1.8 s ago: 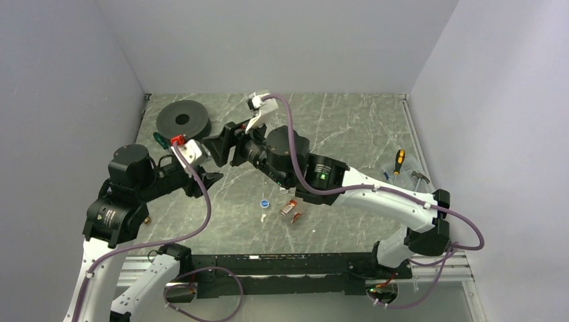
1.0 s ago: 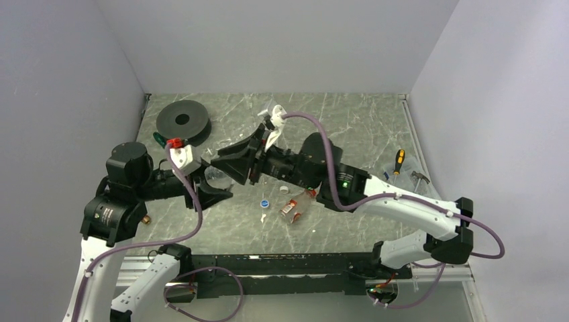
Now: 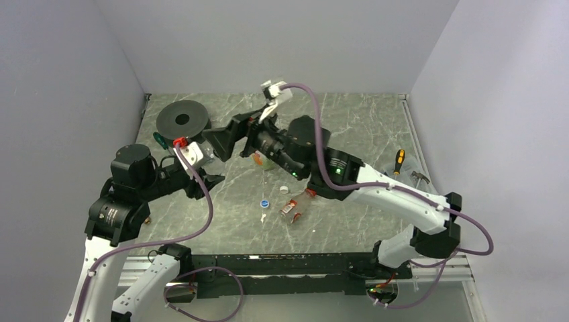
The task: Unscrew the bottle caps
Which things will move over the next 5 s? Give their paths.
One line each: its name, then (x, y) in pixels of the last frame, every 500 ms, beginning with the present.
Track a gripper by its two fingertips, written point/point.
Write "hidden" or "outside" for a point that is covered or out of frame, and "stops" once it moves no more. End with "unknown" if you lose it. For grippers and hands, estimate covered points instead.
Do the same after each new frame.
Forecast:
small clear bottle: (205, 159) (208, 162) (215, 172) (223, 188) (211, 169) (204, 158) (207, 166) (217, 186) (222, 200) (221, 200) (220, 196)
black bottle cap: (216, 151) hidden hidden (231, 173) (222, 159) hidden hidden hidden hidden hidden hidden
robot's left gripper: (216, 161)/(225, 176) (211, 157)/(221, 172) (227, 171)/(232, 188) (236, 195)/(233, 214) (221, 168)/(229, 185) (210, 157)/(221, 171) (212, 158)/(222, 173) (233, 191)/(232, 210) (232, 201)/(231, 220) (229, 200)/(229, 220) (226, 195)/(228, 214)
robot's right gripper: (203, 132)/(231, 118) (205, 140)/(214, 137) (210, 152)/(217, 146) (212, 191)/(215, 161) (213, 137)/(240, 118) (209, 143)/(228, 134) (213, 143)/(220, 139) (224, 179)/(225, 168) (248, 164)/(250, 153) (282, 116)/(289, 113) (319, 160)/(326, 161)

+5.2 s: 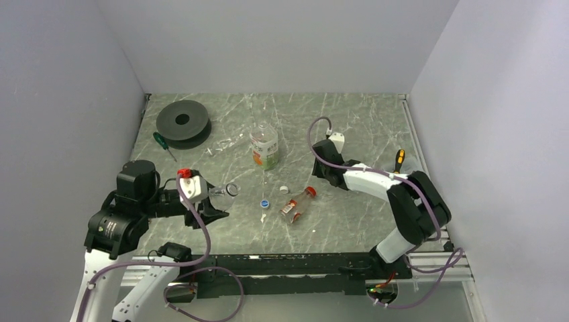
small clear bottle: (220, 195) (223, 192) (224, 184) (224, 184) (226, 183) (229, 179) stops
robot's left gripper: (226, 194)/(229, 212) (227, 194)/(232, 210) (229, 188)/(235, 202) (230, 187)/(236, 201) (223, 181)/(236, 205) (197, 178)/(219, 197) (184, 168)/(210, 187) (183, 167)/(209, 185) (183, 167)/(209, 186) (196, 176)/(216, 200) (203, 178)/(220, 203)
robot's right gripper: (317, 168)/(323, 170) (307, 170)/(324, 173) (272, 145)/(291, 139) (224, 176)/(236, 162) (225, 170)/(231, 164) (218, 171)/(224, 165) (218, 167)/(224, 162) (215, 169)/(232, 156) (229, 165)/(253, 153) (295, 193)/(321, 197) (314, 187)/(338, 197)

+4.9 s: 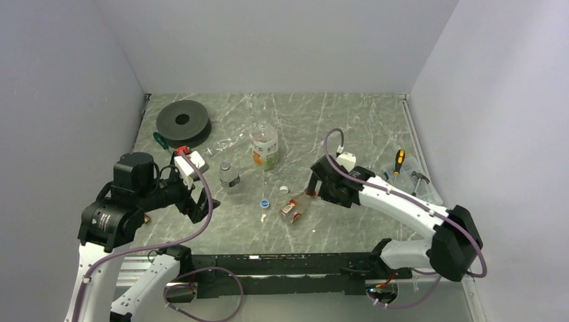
bottle with red label: (296, 205) (296, 205) (296, 205) (289, 202) (267, 195) (244, 188) (229, 181) (221, 176) (214, 173) stops
red bottle cap: (310, 191) (310, 191) hidden hidden hidden (244, 154) (234, 153) (227, 155) (219, 151) (217, 149) hidden
robot's left gripper: (202, 177)/(220, 202) (203, 180)/(219, 206) (205, 181)/(220, 207) (207, 180)/(222, 207) (222, 171)/(236, 191) (232, 178)/(240, 199) (231, 180)/(238, 198) (228, 181)/(232, 193) (219, 177)/(226, 189) stops
robot's right gripper: (312, 191)/(338, 200) (305, 183)/(327, 196) (300, 185)/(315, 195) (300, 185)/(309, 191) (277, 158)/(288, 162) (240, 158)/(254, 156) (224, 154)/(238, 150) (200, 153)/(232, 141) (202, 154)/(228, 143) (207, 155)/(223, 148) (209, 149)/(221, 143)

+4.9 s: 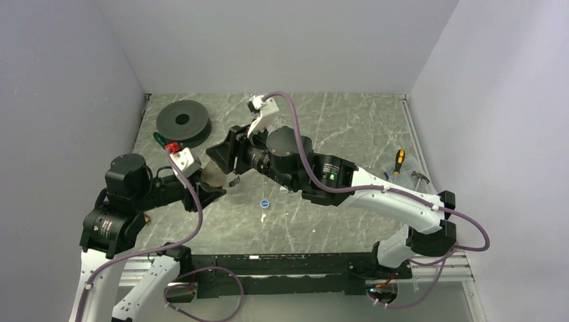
bottle with red label: (213, 173) (213, 173) (217, 182) (219, 188) (219, 188) (217, 183) (214, 178) stops
red bottle cap: hidden hidden hidden (223, 166) (224, 166) (223, 162) (221, 157) (221, 156) hidden hidden (221, 153)
robot's left gripper: (220, 178)/(226, 190) (220, 178)/(226, 190) (222, 182)/(228, 194) (230, 200)/(229, 216) (225, 185)/(228, 200) (219, 175)/(225, 189) (219, 176)/(225, 190) (225, 182)/(229, 197) (232, 200)/(230, 216) (225, 182)/(228, 197) (220, 176)/(226, 190)
robot's right gripper: (209, 148)/(221, 143) (207, 149)/(221, 144) (209, 153)/(220, 146) (210, 182)/(212, 167) (207, 172)/(229, 145) (207, 156)/(226, 144) (207, 157)/(223, 147) (211, 162)/(221, 151) (216, 184)/(217, 168) (207, 156)/(231, 132) (210, 153)/(223, 144)

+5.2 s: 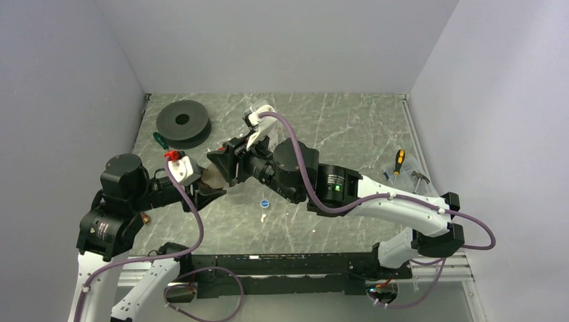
bottle with red label: (214, 174) (221, 194) (219, 183) (212, 170) (210, 166) (210, 166) (211, 166) (222, 187) (223, 193) stops
red bottle cap: (221, 153) (228, 172) (226, 165) (219, 155) hidden hidden (218, 149) (241, 163) hidden hidden hidden
robot's left gripper: (220, 175)/(226, 190) (230, 197)/(230, 213) (228, 190)/(230, 206) (215, 168)/(222, 181) (214, 168)/(221, 181) (213, 168)/(221, 180) (214, 167)/(222, 179) (228, 191)/(230, 207) (229, 197)/(230, 213) stops
robot's right gripper: (210, 152)/(223, 144) (216, 179)/(219, 164) (215, 174)/(231, 142) (207, 138)/(235, 123) (206, 144)/(225, 135) (206, 145)/(225, 136) (209, 144)/(221, 138) (231, 169)/(234, 153) (262, 165)/(271, 157) (285, 202)/(295, 198) (278, 205)/(295, 199)

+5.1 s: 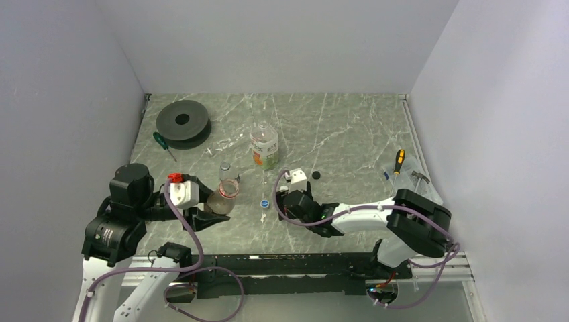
bottle with red label: (223, 197) (224, 193) (224, 191) (224, 192) (241, 186) (284, 166) (296, 158) stops
robot's left gripper: (228, 200)/(230, 216) (229, 199)/(231, 214) (230, 197)/(232, 212) (231, 199)/(232, 215) (221, 181)/(232, 209) (199, 174)/(221, 190) (185, 170)/(211, 183) (185, 170)/(211, 182) (185, 169)/(211, 182) (185, 169)/(211, 182) (186, 163)/(212, 176)
robot's right gripper: (278, 205)/(296, 198) (270, 169)/(292, 154) (223, 201)/(235, 169) (215, 190)/(220, 178) (227, 176)/(235, 165) (278, 154)/(288, 149) (288, 148)/(298, 145) (288, 141)/(297, 139) (285, 148)/(303, 144) (284, 143)/(308, 138) (297, 136)/(324, 131)

